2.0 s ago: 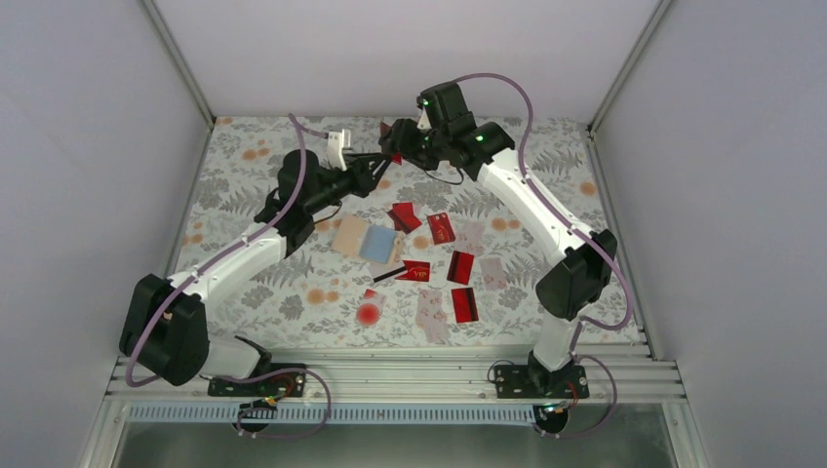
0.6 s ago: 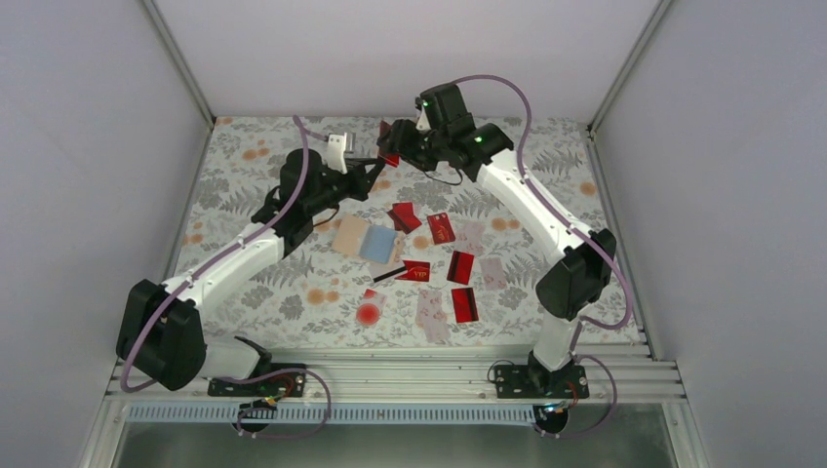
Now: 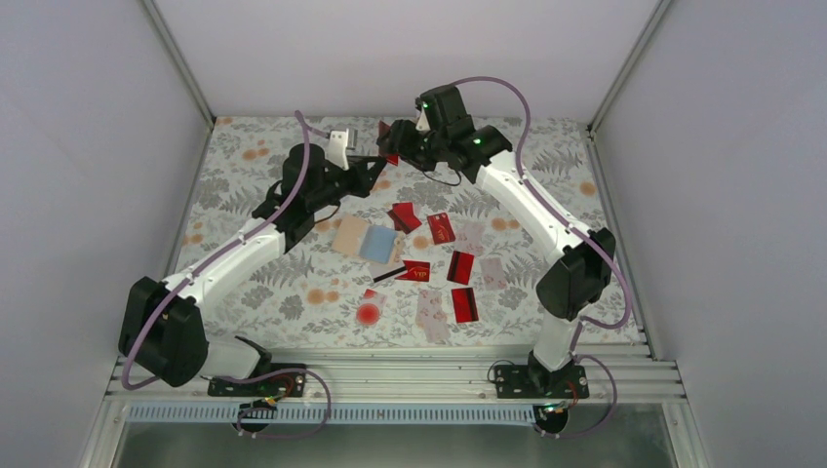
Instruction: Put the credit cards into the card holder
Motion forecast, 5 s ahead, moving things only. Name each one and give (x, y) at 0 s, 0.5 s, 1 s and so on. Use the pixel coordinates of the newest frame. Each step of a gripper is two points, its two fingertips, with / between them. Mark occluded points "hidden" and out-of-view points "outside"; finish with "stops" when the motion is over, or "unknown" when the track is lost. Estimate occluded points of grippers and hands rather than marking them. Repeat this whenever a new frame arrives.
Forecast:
red card with black stripe: (388, 142) (388, 140) (384, 145) (388, 151) (390, 156) (402, 156) (418, 139) (425, 123) (430, 114) (428, 118) (422, 152)
red card with gold print and striped back: (390, 145) (389, 143) (386, 146) (389, 153) (393, 159) (405, 159) (423, 144) (433, 131) (439, 123) (436, 125) (431, 158)
robot's left gripper: (381, 159)/(384, 159) (380, 158)/(381, 158) (375, 161)/(376, 161) (375, 164)/(375, 164) (378, 173)/(379, 173) (386, 174)/(386, 174) (399, 156)/(399, 157) (407, 144)/(407, 144) (409, 137)/(409, 138) (405, 134)/(413, 147) (388, 137)/(397, 158)
robot's right gripper: (378, 142)/(397, 152) (378, 139)/(397, 150) (376, 141)/(394, 152) (375, 142)/(397, 155) (394, 154)/(428, 172) (435, 160)/(463, 173) (445, 168)/(447, 162) (441, 143)/(436, 128) (429, 123)/(426, 116) (426, 121)/(426, 120) (422, 159)/(421, 159)

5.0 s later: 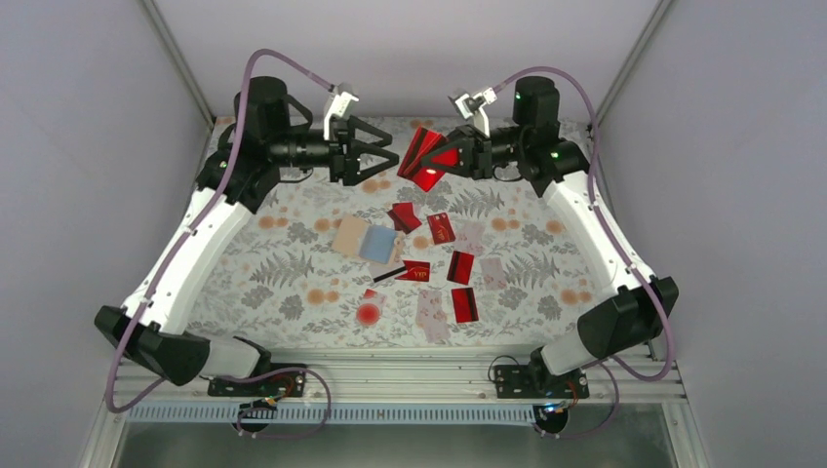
red card with black stripe: (421, 155) (415, 165) (411, 168) (408, 176) (407, 178) (382, 197) (357, 216) (352, 223) (355, 226) (361, 229) (365, 230)
red card with gold print and striped back: (430, 162) (424, 172) (420, 174) (420, 183) (417, 186) (443, 205) (470, 224) (477, 229) stops
robot's left gripper: (391, 140)/(397, 159) (402, 157)/(403, 164) (403, 165)/(404, 165) (402, 176)/(402, 176) (402, 177)/(403, 177) (384, 165)/(384, 165) (353, 212)/(354, 212) (344, 218)/(345, 218) (351, 221)/(352, 221) (357, 226)/(357, 226) (361, 228)/(362, 228)
robot's right gripper: (421, 162)/(420, 161) (413, 173)/(412, 173) (410, 178)/(406, 170) (418, 201)/(418, 197) (431, 182)/(432, 181) (436, 188)/(437, 187) (449, 231)/(464, 233) (411, 219)/(424, 220) (381, 232)/(391, 234) (383, 243)/(391, 245) (385, 246)/(391, 248)

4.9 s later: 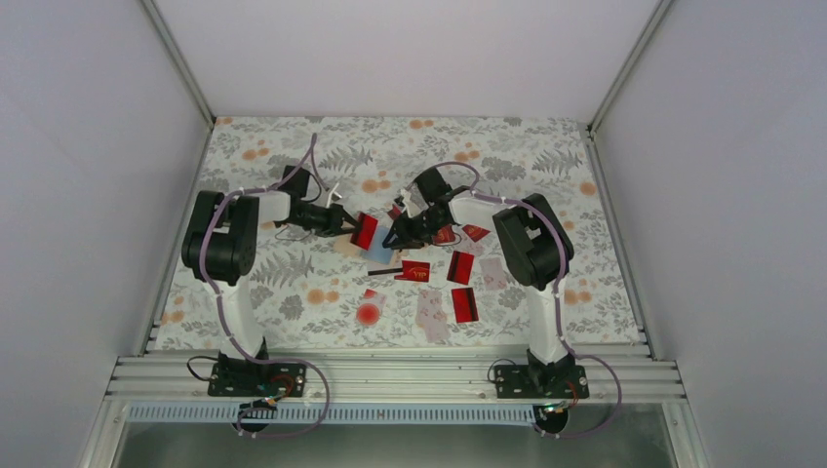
red card with black stripe: (364, 230) (366, 230) (367, 234) (365, 234) (362, 238) (366, 238) (371, 238) (376, 238) (381, 238) stops
robot's left gripper: (361, 228)/(361, 228) (363, 228)/(363, 228) (365, 234)/(366, 233) (363, 231)/(363, 231) (359, 236)/(359, 236) (363, 236)/(363, 236) (371, 234)/(371, 234) (375, 235)/(375, 234) (379, 236)/(379, 236) (381, 239)/(385, 237) (382, 238)/(391, 237)
robot's right gripper: (384, 246)/(391, 248) (386, 247)/(393, 248) (386, 247)/(393, 248) (387, 247)/(394, 248) (387, 247)/(394, 247) (387, 247)/(394, 247) (390, 247)/(397, 247) (397, 244)/(405, 244) (402, 247)/(406, 247) stops

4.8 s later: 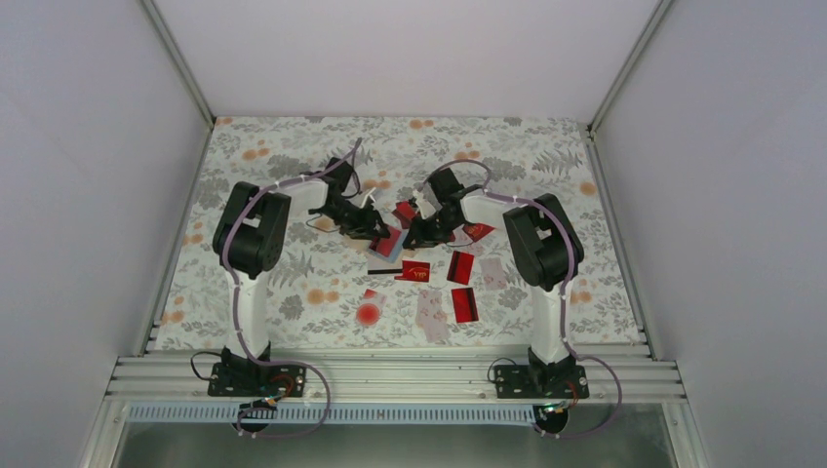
robot's left gripper: (381, 239)/(390, 237) (387, 238)/(394, 238) (393, 237)/(394, 237) (390, 239)/(391, 239) (381, 236)/(381, 236) (377, 224)/(377, 224) (380, 218)/(380, 217) (376, 218)/(377, 218) (363, 226)/(374, 218) (351, 229)/(364, 224) (346, 233)/(359, 229)
robot's right gripper: (404, 247)/(405, 247) (404, 247)/(405, 247) (406, 247)/(407, 247) (409, 228)/(418, 230) (394, 216)/(405, 222) (386, 220)/(396, 227) (383, 223)/(390, 228) (383, 222)/(384, 223) (383, 224)/(383, 225) (382, 225)/(387, 228) (369, 217)/(376, 221)

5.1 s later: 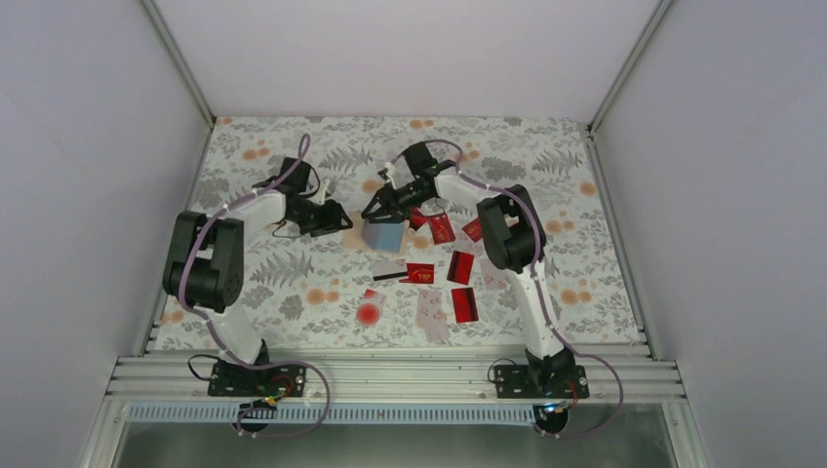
robot's left gripper: (338, 229)/(351, 225) (299, 215)/(327, 210) (289, 213)/(325, 207) (310, 237)/(347, 235) (338, 274)/(377, 283) (336, 260)/(375, 265) (327, 255)/(366, 262) (319, 258)/(358, 266) stops
robot's right gripper: (363, 217)/(369, 222) (353, 213)/(361, 218) (379, 202)/(399, 196) (396, 268)/(411, 242) (416, 238)/(444, 222) (422, 303)/(453, 292) (419, 330)/(453, 318) (422, 334)/(454, 321) (417, 330)/(445, 319) stops

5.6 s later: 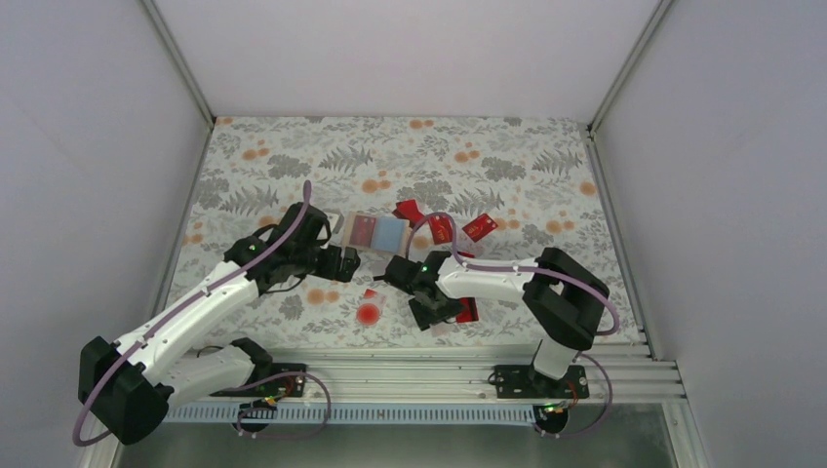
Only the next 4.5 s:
robot's right gripper: (427, 321)/(446, 312) (426, 321)/(454, 311) (422, 321)/(449, 310) (425, 319)/(452, 308) (428, 321)/(452, 311) (429, 321)/(449, 313) (426, 317)/(444, 310) (422, 305)/(455, 296) (441, 274)/(477, 272) (446, 263)/(478, 267)

